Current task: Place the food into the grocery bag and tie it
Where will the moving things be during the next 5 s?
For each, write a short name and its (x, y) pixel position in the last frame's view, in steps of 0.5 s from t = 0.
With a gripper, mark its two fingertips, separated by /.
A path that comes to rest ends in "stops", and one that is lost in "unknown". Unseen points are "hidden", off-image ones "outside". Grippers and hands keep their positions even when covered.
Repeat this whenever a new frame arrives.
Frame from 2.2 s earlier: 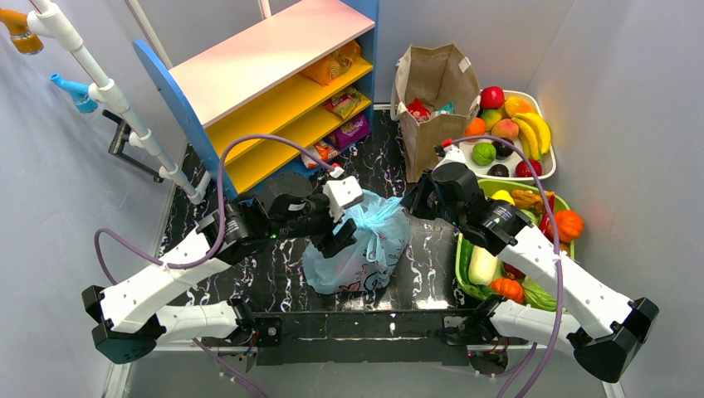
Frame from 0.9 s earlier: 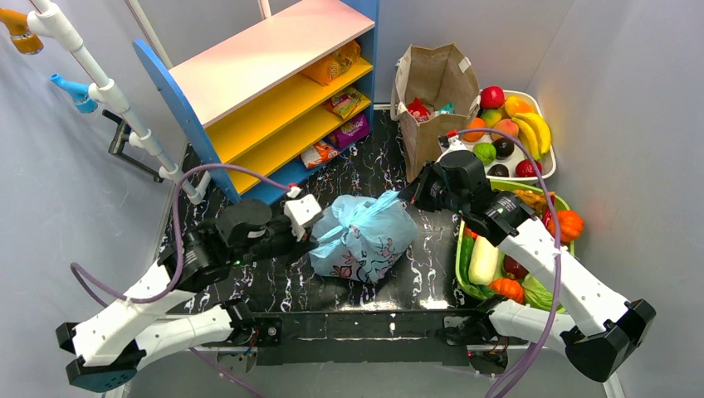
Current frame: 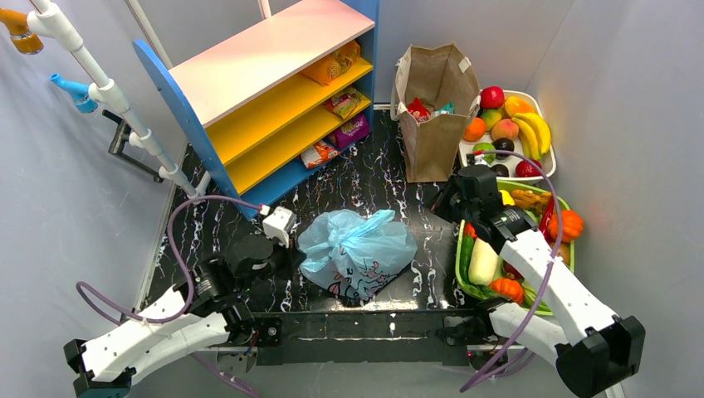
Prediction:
light blue plastic bag: (357, 254) (342, 248) stops
brown paper grocery bag: (435, 111) (435, 111) (435, 111) (435, 111) (435, 111) (435, 111) (435, 113) (435, 149) (431, 178) (429, 188) (428, 191)
red snack packet: (419, 112) (419, 112) (419, 112) (419, 112) (419, 112) (419, 112) (423, 116) (421, 155) (415, 188) (412, 199) (410, 202)
teal candy packet: (443, 114) (443, 114) (443, 114) (443, 114) (443, 114) (443, 114) (443, 121) (441, 156) (437, 185) (435, 194) (434, 196)
robot's left gripper: (304, 253)/(305, 253) (288, 216)/(312, 229) (251, 210)/(287, 225) (259, 202)/(297, 218) (288, 199)/(323, 218) (281, 199)/(318, 217) (294, 195)/(329, 216) (304, 190)/(336, 216) (304, 188)/(331, 220) (303, 186)/(329, 220) (296, 184)/(323, 218)
robot's right gripper: (425, 204)/(425, 204) (415, 173)/(419, 174) (428, 171)/(450, 178) (447, 177)/(476, 185) (438, 138)/(466, 154) (446, 100)/(463, 125) (445, 150)/(445, 150) (446, 180)/(446, 180) (442, 216)/(442, 216) (423, 213)/(442, 227) (446, 154)/(480, 163)

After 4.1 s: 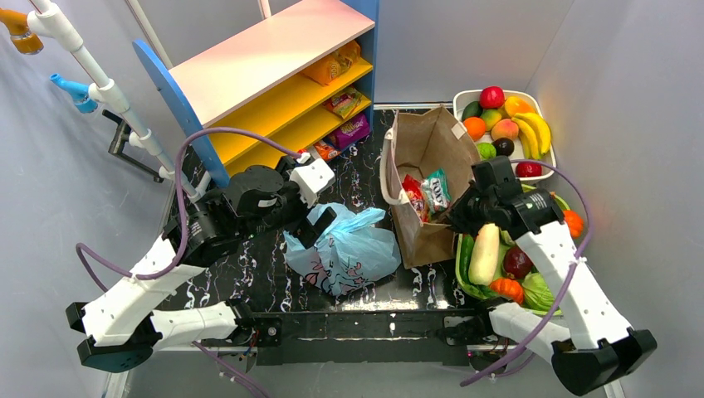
light blue plastic bag: (342, 248) (342, 248) (342, 248) (341, 249) (337, 251) (334, 254) (331, 256) (330, 259) (329, 266) stops
brown paper grocery bag: (430, 186) (429, 189) (428, 191) (427, 196) (428, 205) (429, 215) (430, 222) stops
red snack packet: (414, 197) (412, 200) (410, 203) (408, 207) (409, 216) (410, 225) (410, 231) stops
teal candy packet: (436, 192) (435, 194) (434, 196) (434, 200) (437, 211) (439, 222) (441, 230) stops
robot's left gripper: (303, 187)/(330, 221) (303, 185)/(329, 219) (293, 184)/(321, 217) (293, 194)/(321, 226) (301, 200)/(325, 235) (311, 207)/(325, 247) (315, 203)/(325, 243) (318, 216)/(326, 254) (313, 230)/(324, 265) (319, 246)/(320, 247) (317, 252)/(317, 253)
robot's right gripper: (439, 222)/(439, 222) (426, 196)/(450, 209) (457, 150)/(492, 159) (468, 194)/(473, 196) (461, 216)/(461, 216) (460, 235)/(460, 235) stops

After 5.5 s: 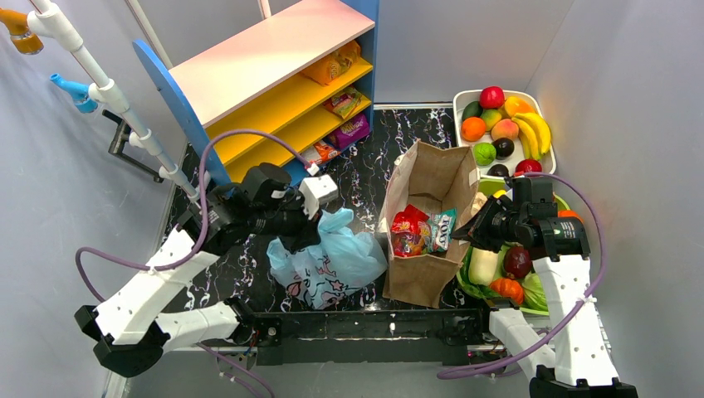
light blue plastic bag: (327, 259) (324, 229) (358, 194) (405, 158) (429, 156) (427, 191) (424, 207) (422, 215) (420, 222) stops
robot's left gripper: (319, 239)/(320, 240) (330, 202)/(332, 203) (358, 163)/(359, 163) (401, 116)/(401, 116) (425, 113)/(425, 112) (420, 159)/(420, 158) (423, 182)/(424, 182) (423, 204)/(424, 204) (431, 229)/(432, 229) (424, 215)/(453, 227) (365, 183)/(399, 195)

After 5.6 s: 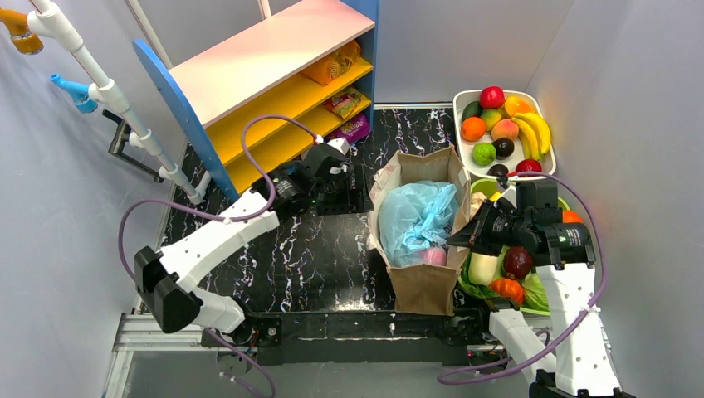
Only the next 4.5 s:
light blue plastic bag: (418, 223) (418, 221) (405, 206) (392, 206) (396, 193) (403, 181) (407, 183) stops
brown paper grocery bag: (421, 229) (420, 228) (406, 214) (393, 216) (397, 201) (402, 189) (406, 192) stops
robot's left gripper: (345, 208)/(371, 206) (379, 207)/(381, 207) (390, 182)/(391, 182) (403, 185)/(404, 185) (395, 175)/(396, 175) (376, 160)/(400, 162) (350, 147)/(384, 154) (330, 150)/(366, 158) (320, 149)/(356, 157) (309, 151)/(346, 158)
robot's right gripper: (449, 241)/(449, 241) (447, 238)/(447, 238) (428, 215)/(428, 215) (394, 213)/(394, 213) (404, 203)/(404, 203) (407, 184)/(424, 186) (421, 185)/(448, 188) (438, 181)/(466, 186) (439, 178)/(466, 188) (440, 185)/(466, 197)

